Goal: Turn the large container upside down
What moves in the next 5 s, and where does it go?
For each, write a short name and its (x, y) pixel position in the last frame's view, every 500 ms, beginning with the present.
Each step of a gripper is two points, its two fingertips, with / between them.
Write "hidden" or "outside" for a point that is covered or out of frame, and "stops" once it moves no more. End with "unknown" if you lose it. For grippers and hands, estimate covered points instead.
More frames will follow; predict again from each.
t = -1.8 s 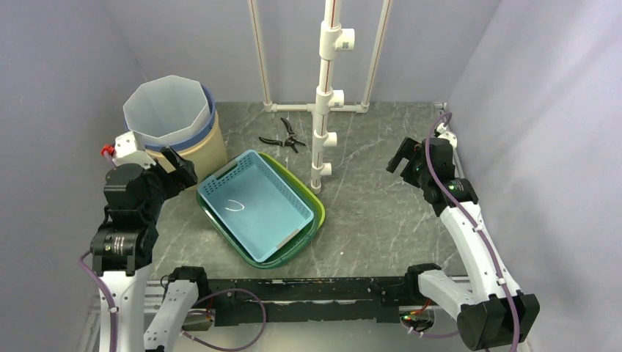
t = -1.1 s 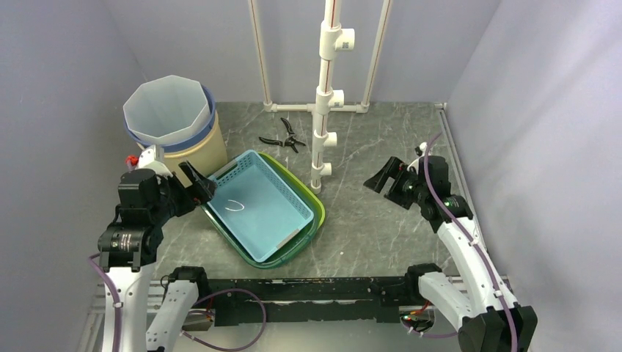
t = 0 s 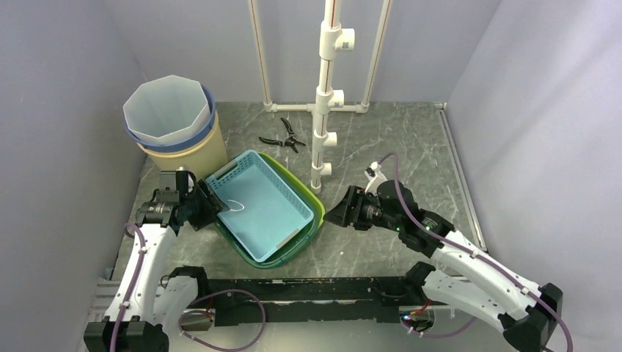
robot's left gripper: (214, 219)/(227, 208) (222, 213)/(226, 210) (226, 210)/(226, 210) (222, 214)/(231, 205) (226, 211)/(227, 211) (224, 211)/(224, 211) (223, 206)/(223, 206) (224, 206)/(224, 206) (225, 213)/(225, 213) stops
robot's right gripper: (325, 216)/(338, 219) (320, 218)/(334, 221) (310, 213)/(324, 218) (310, 214)/(324, 220) (311, 210)/(325, 216) (309, 214)/(324, 218) (307, 223)/(318, 228) (302, 226)/(311, 233) (294, 222)/(300, 229) (292, 220)/(297, 228) (299, 215)/(304, 224)

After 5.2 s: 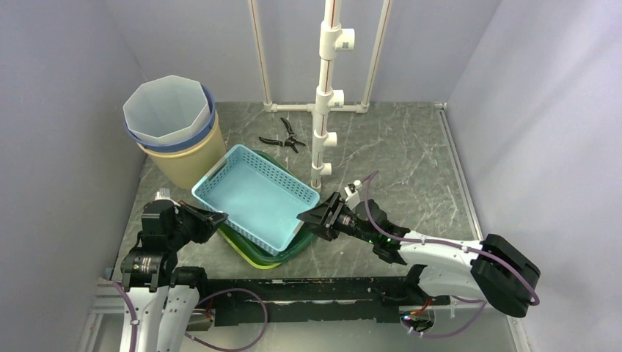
light blue perforated basket: (256, 199) (256, 198) (260, 197) (265, 199) (282, 202) (310, 216) (361, 210) (396, 201) (413, 189) (413, 180) (409, 183)
robot's left gripper: (225, 215)/(225, 215) (227, 215)/(227, 215) (228, 216)/(228, 216) (221, 220)/(230, 205) (199, 213)/(220, 196) (189, 210)/(215, 197) stops
robot's right gripper: (298, 216)/(304, 225) (293, 210)/(295, 216) (292, 207)/(292, 210) (297, 209)/(297, 211) (312, 214)/(313, 214) (335, 231)/(336, 230) (390, 227)/(393, 225) (402, 217)/(406, 216) (412, 195)/(417, 196) (392, 187)/(397, 187) (388, 193)/(392, 192)

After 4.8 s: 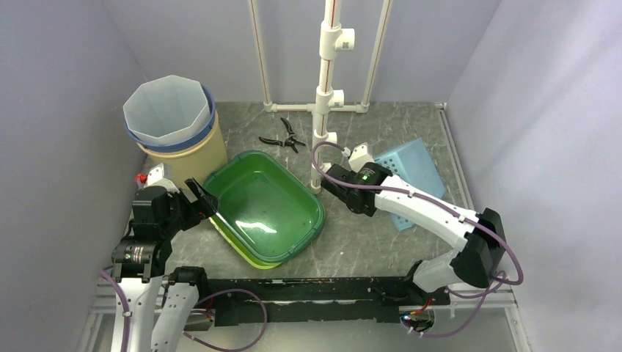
light blue perforated basket: (408, 183) (409, 185) (409, 194) (411, 204) (413, 207) (413, 207) (413, 207) (412, 207) (411, 204) (405, 179) (404, 168)
robot's right gripper: (389, 192)/(393, 191) (382, 198)/(386, 196) (372, 208)/(377, 205) (366, 219)/(373, 215) (365, 223)/(378, 216) (364, 223)/(376, 216) (371, 210)/(400, 216) (393, 214)/(417, 235) (389, 216)/(410, 238) (386, 182)/(402, 200) (392, 155)/(404, 174)

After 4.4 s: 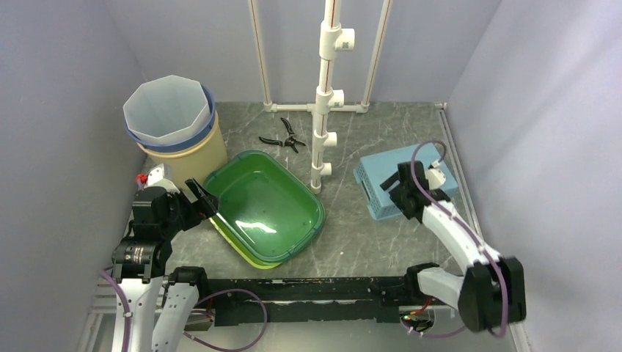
light blue perforated basket: (405, 181) (405, 169) (404, 158) (405, 148) (417, 144) (419, 141) (419, 141) (419, 138) (417, 128) (416, 121) (416, 121)
robot's right gripper: (387, 187)/(403, 206) (392, 157)/(404, 176) (389, 152)/(406, 170) (355, 148)/(369, 153) (356, 137)/(372, 142) (360, 117)/(377, 124) (400, 137)/(417, 155) (402, 141)/(414, 161) (398, 123)/(410, 142) (395, 126)/(409, 142) (418, 129)/(434, 147)

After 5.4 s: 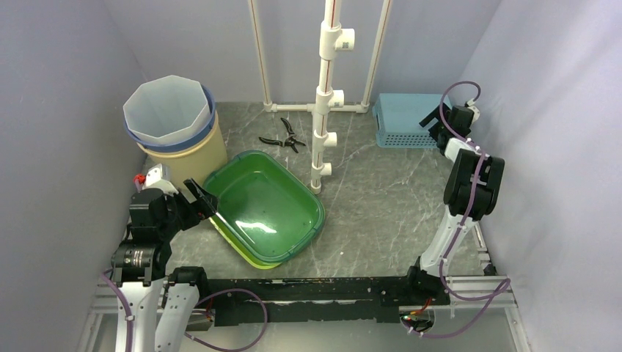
translucent teal tub: (263, 207) (263, 207) (263, 207) (263, 207) (263, 207) (263, 207) (263, 207) (264, 208) (271, 208) (276, 210) (277, 212)
lime green tub: (262, 210) (262, 210) (262, 210) (262, 210) (262, 210) (262, 210) (262, 210) (263, 211) (268, 212) (273, 215) (275, 218)
robot's left gripper: (193, 209)/(217, 197) (193, 209)/(217, 197) (192, 209)/(216, 197) (189, 208)/(214, 195) (189, 208)/(213, 196) (189, 209)/(213, 196) (190, 209)/(214, 196) (190, 208)/(214, 196) (193, 208)/(217, 196) (210, 214)/(229, 199) (227, 232)/(241, 213)
robot's right gripper: (424, 122)/(440, 138) (423, 125)/(439, 139) (415, 141)/(429, 159) (364, 188)/(376, 201) (327, 226)/(339, 233) (308, 231)/(319, 237) (308, 225)/(315, 232) (309, 227)/(313, 231) (319, 226)/(322, 230) (323, 234)/(326, 238) (323, 238)/(326, 242)

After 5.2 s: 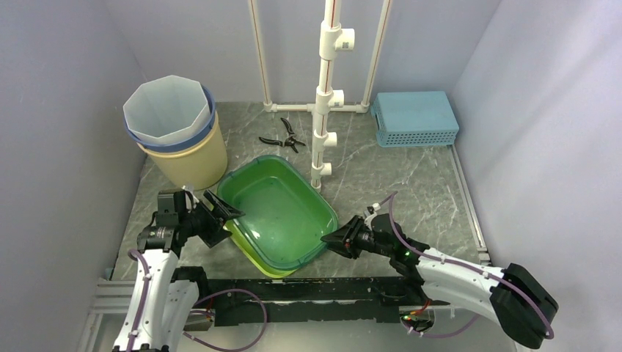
translucent teal tub: (278, 213) (277, 213) (276, 212) (276, 211) (275, 210) (273, 212) (272, 212) (269, 213) (270, 211) (285, 205) (300, 220)
robot's left gripper: (231, 232)/(243, 213) (236, 229)/(243, 216) (241, 223)/(242, 219) (240, 225)/(241, 223) (240, 221)/(241, 219) (241, 227)/(241, 225) (241, 229)/(242, 227) (240, 231)/(241, 229) (236, 242)/(242, 228) (223, 240)/(236, 222) (215, 233)/(231, 215)
robot's right gripper: (322, 239)/(324, 244) (319, 240)/(321, 245) (318, 242)/(320, 247) (317, 239)/(331, 251) (319, 238)/(330, 252) (317, 235)/(321, 245) (317, 234)/(319, 241) (317, 236)/(318, 240) (317, 232)/(318, 237) (329, 229)/(331, 232) (347, 232)/(351, 233)

